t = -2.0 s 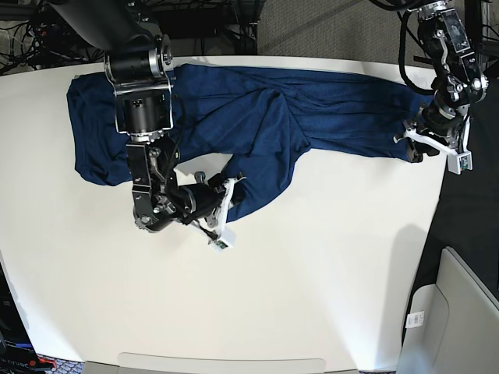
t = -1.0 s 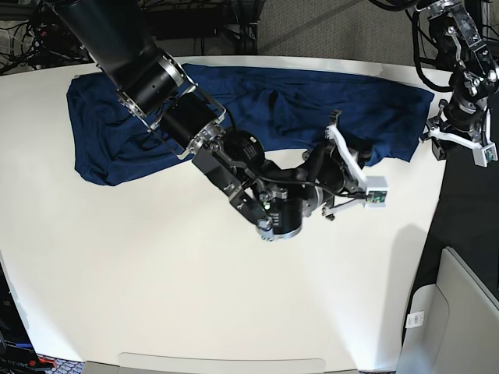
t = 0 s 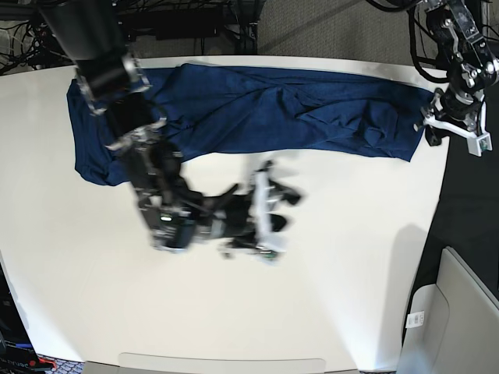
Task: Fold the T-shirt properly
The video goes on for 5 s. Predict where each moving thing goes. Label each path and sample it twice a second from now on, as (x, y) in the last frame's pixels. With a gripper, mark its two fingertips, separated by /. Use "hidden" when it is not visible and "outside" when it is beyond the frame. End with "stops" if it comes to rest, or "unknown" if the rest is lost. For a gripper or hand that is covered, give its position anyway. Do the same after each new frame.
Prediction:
navy blue T-shirt: (240, 115) (240, 115) (240, 115) (240, 115) (237, 115) (236, 117) (224, 119) (204, 120) (190, 121) stops
robot's left gripper: (446, 138)/(431, 144) (449, 135)/(428, 142) (439, 121)/(418, 129) (431, 120)/(411, 127) (416, 118)/(396, 124) (400, 124)/(399, 125) (375, 151)/(373, 151) (303, 145)/(301, 144) (232, 129)/(229, 127) (262, 150)/(249, 141) (326, 126)/(314, 126)
robot's right gripper: (318, 185)/(309, 208) (194, 152)/(184, 169) (161, 141)/(150, 157) (162, 141)/(150, 157) (163, 137)/(152, 154) (161, 137)/(150, 153) (131, 140)/(118, 155) (131, 142)/(117, 156) (133, 142)/(120, 155) (137, 146)/(123, 159) (107, 145)/(93, 157)

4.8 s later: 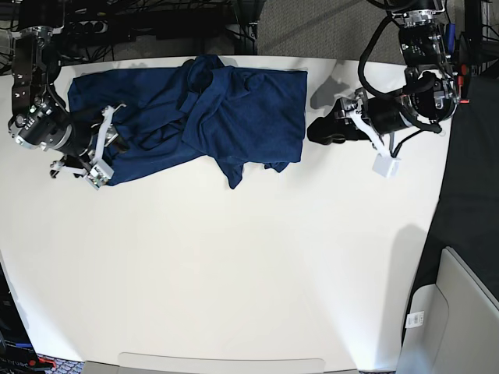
navy blue T-shirt: (187, 120) (187, 120) (187, 120) (203, 123) (206, 125) (211, 125) (210, 128) (209, 131) (219, 135) (254, 139) (266, 143)
robot's left gripper: (322, 139)/(309, 137) (325, 118)/(312, 119) (297, 106)/(283, 106) (316, 120)/(314, 120) (320, 124)/(318, 124) (320, 124)/(318, 124) (319, 124)/(318, 124) (308, 122)/(307, 123) (294, 119)/(293, 119) (294, 112)/(292, 113) (296, 113)/(294, 114)
robot's right gripper: (128, 143)/(115, 156) (69, 149)/(54, 159) (63, 128)/(48, 137) (66, 117)/(49, 127) (102, 109)/(83, 116) (145, 116)/(127, 121) (165, 117)/(153, 121) (124, 133)/(121, 134) (172, 148)/(170, 150) (283, 158)/(280, 160) (293, 132)/(284, 144)

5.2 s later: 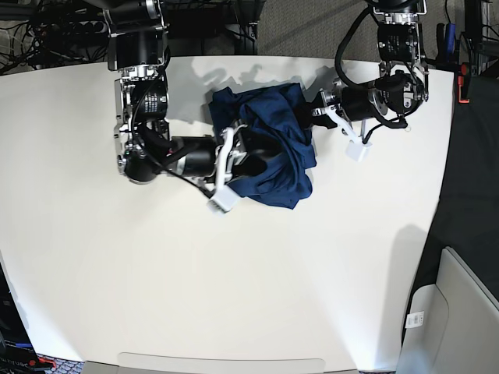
navy blue T-shirt: (266, 144) (283, 149) (287, 150) (287, 150) (288, 150) (288, 150) (288, 150) (288, 150) (288, 150) (290, 148) (293, 146)
robot's left gripper: (297, 119)/(296, 119) (328, 140)/(325, 140) (336, 135)/(323, 137) (326, 126)/(312, 123) (299, 119)/(282, 113) (306, 125)/(287, 119) (291, 121)/(271, 114) (292, 122)/(274, 115) (303, 132)/(302, 131) (345, 132)/(344, 132) (355, 106)/(354, 106)
robot's right gripper: (275, 143)/(262, 159) (204, 155)/(191, 166) (222, 155)/(209, 166) (220, 155)/(207, 167) (216, 156)/(203, 167) (216, 156)/(203, 167) (215, 158)/(201, 169) (215, 158)/(201, 169) (214, 159)/(201, 170) (214, 162)/(201, 173) (220, 167)/(207, 178)

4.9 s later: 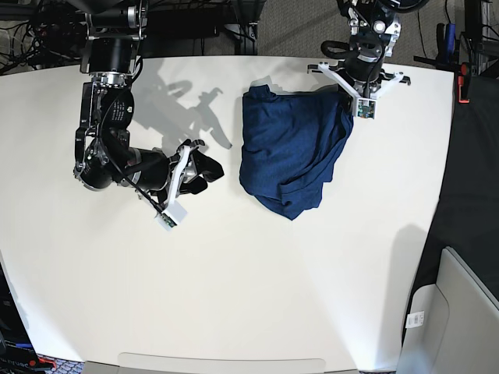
navy blue T-shirt: (292, 146) (296, 146) (296, 146) (296, 146) (297, 147) (298, 149) (298, 150) (298, 150) stops
robot's left gripper: (351, 106)/(350, 106) (366, 118)/(361, 118) (377, 114)/(367, 116) (376, 114)/(366, 116) (376, 115)/(366, 116) (362, 112)/(351, 113) (355, 110)/(344, 111) (356, 111)/(346, 112) (356, 116)/(346, 117) stops
robot's right gripper: (219, 167)/(206, 178) (265, 193)/(251, 208) (295, 189)/(287, 209) (291, 185)/(285, 205) (302, 187)/(300, 193) (340, 188)/(338, 192) (366, 185)/(365, 188) (325, 199)/(324, 203) (291, 201)/(289, 204) (321, 187)/(319, 190) (335, 219)/(333, 222)

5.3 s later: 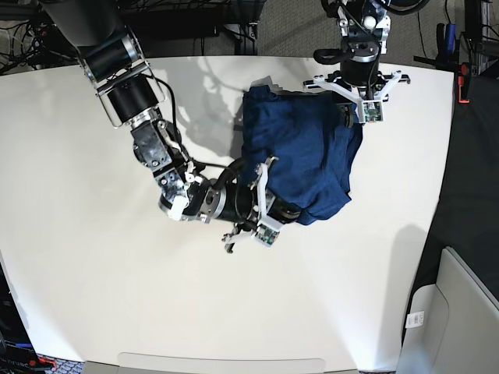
navy blue T-shirt: (300, 153) (302, 154) (307, 155) (303, 158) (295, 164) (281, 168) (281, 169) (281, 170) (237, 188) (180, 205) (162, 210)
robot's left gripper: (357, 122)/(346, 123) (332, 122)/(321, 121) (371, 133)/(361, 134) (345, 114)/(335, 112) (357, 157)/(348, 156) (333, 192)/(323, 190) (384, 175)/(374, 174) (428, 164)/(418, 165) (427, 165)/(417, 167) (426, 161)/(416, 162) (425, 159)/(415, 160)
robot's right gripper: (297, 207)/(295, 210) (282, 214)/(281, 218) (279, 214)/(278, 217) (269, 205)/(267, 208) (239, 171)/(238, 174) (231, 177)/(229, 180) (315, 168)/(313, 171) (322, 153)/(320, 155) (283, 179)/(280, 181) (218, 205)/(216, 206) (193, 220)/(191, 222)

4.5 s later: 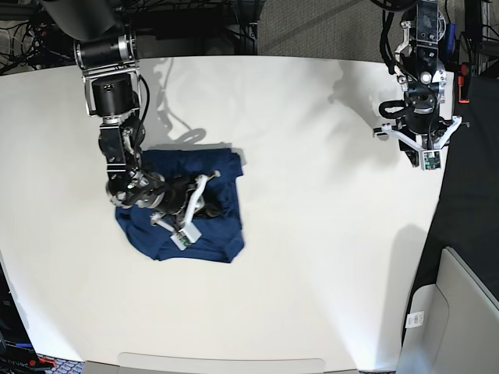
navy blue T-shirt: (182, 204) (163, 210) (146, 215) (144, 212) stops
robot's left gripper: (426, 161)/(416, 162) (425, 159)/(415, 160) (421, 158)/(411, 159) (420, 159)/(411, 160) (421, 159)/(411, 161) (419, 153)/(409, 154) (416, 113)/(408, 114) (409, 58)/(408, 58) outside (338, 2)/(338, 2) (320, 8)/(319, 8)
robot's right gripper: (222, 203)/(220, 205) (191, 219)/(188, 220) (182, 173)/(180, 175) (127, 166)/(125, 168) (108, 166)/(106, 168) (122, 169)/(119, 171) (122, 109)/(119, 111) (111, 37)/(108, 38) outside outside (183, 13)/(183, 13)

